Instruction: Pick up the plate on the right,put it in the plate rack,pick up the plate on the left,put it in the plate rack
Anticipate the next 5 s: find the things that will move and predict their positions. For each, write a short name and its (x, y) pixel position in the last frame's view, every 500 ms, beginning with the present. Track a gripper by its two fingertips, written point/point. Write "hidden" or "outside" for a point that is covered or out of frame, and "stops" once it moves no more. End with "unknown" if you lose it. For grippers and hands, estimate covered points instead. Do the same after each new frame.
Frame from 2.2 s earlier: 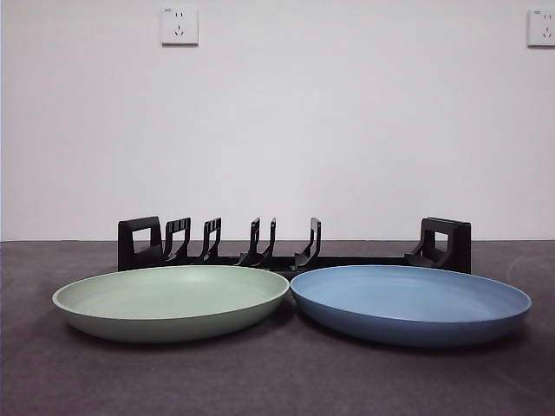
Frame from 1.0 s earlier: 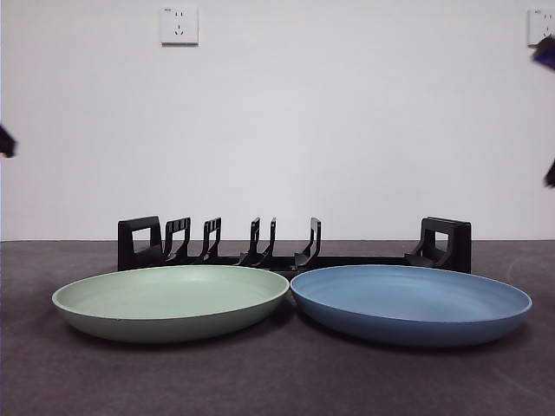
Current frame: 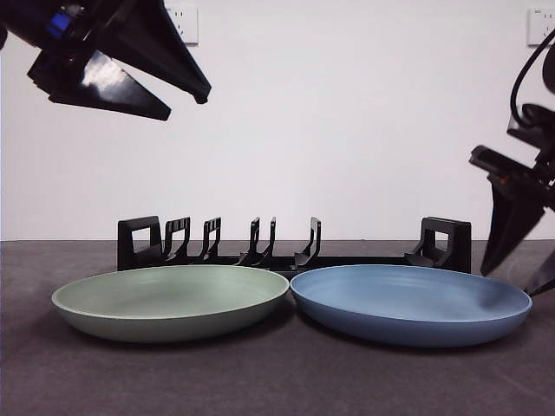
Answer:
blue plate: (410, 304) (416, 306) (385, 205) (368, 164) (356, 158) (342, 156) (319, 157) (278, 116) (233, 58) (206, 88) (201, 140)
left gripper: (206, 98)/(168, 115) (205, 114)/(168, 129) (258, 78)/(245, 76) (277, 166)/(282, 131) (279, 197)/(283, 150) (278, 203)/(278, 154) (277, 187)/(275, 160) (289, 117)/(280, 106) (247, 20)/(236, 15) (216, 40)/(205, 39) (213, 98)/(202, 97)
right gripper: (484, 274)/(526, 294) (510, 310)/(523, 314) (486, 206)/(495, 212) (460, 159)/(470, 167) (448, 153)/(457, 161) (438, 148)/(448, 156) (422, 109)/(439, 127) (403, 3)/(451, 41) (452, 0)/(487, 15) (460, 0)/(489, 20) (461, 0)/(490, 23)

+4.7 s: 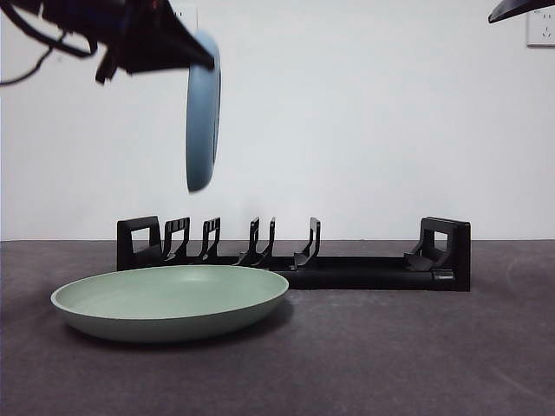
blue plate: (203, 111) (200, 158) (199, 191) stops
green plate: (171, 302) (171, 302) (171, 302) (171, 302) (171, 302) (171, 302) (171, 302) (186, 305) (237, 251) (282, 165) (306, 139)
left gripper: (212, 64)/(201, 63) (214, 119)/(202, 118) (217, 154)/(197, 157) (210, 94)/(180, 108) outside outside outside outside (276, 104)/(260, 95) (287, 157)/(277, 124) (297, 178)/(291, 145)
right gripper: (460, 0)/(489, 20) (462, 0)/(491, 25) (464, 0)/(493, 30) (427, 10)/(472, 58) (340, 121)/(392, 169) (275, 238)/(321, 272) (264, 285)/(297, 308) (294, 298)/(308, 307) (344, 246)/(352, 250) (384, 160)/(394, 167) (403, 119)/(413, 125)

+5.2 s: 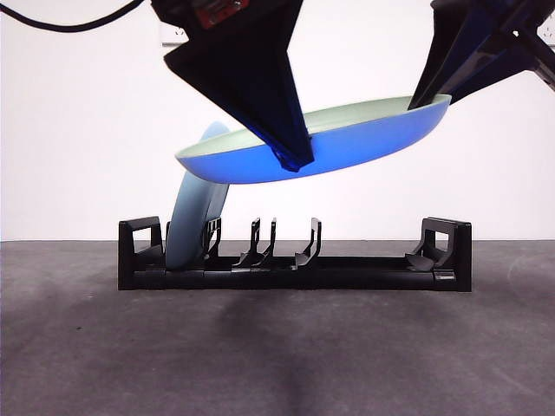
green plate: (315, 141) (349, 128) (362, 66) (299, 72) (305, 86) (305, 139) (299, 170) (300, 182) (303, 193) (310, 202) (310, 202)
left gripper: (299, 167)/(293, 146) (353, 128)/(344, 115) (385, 3)/(370, 1) (311, 12)/(298, 13) (314, 30)/(302, 31) (318, 91)/(306, 91) (316, 126)/(304, 126) (319, 142)/(307, 141) (322, 159)/(307, 158) (333, 144)/(308, 150) (356, 42)/(340, 46)
right gripper: (408, 111)/(418, 117) (416, 0)/(466, 42) outside outside outside outside outside outside outside outside outside

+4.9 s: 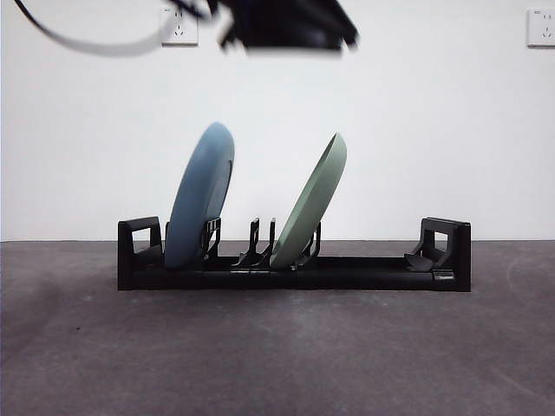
left gripper: (356, 42)/(340, 46) outside (8, 5)/(0, 5) outside outside outside outside outside outside outside outside

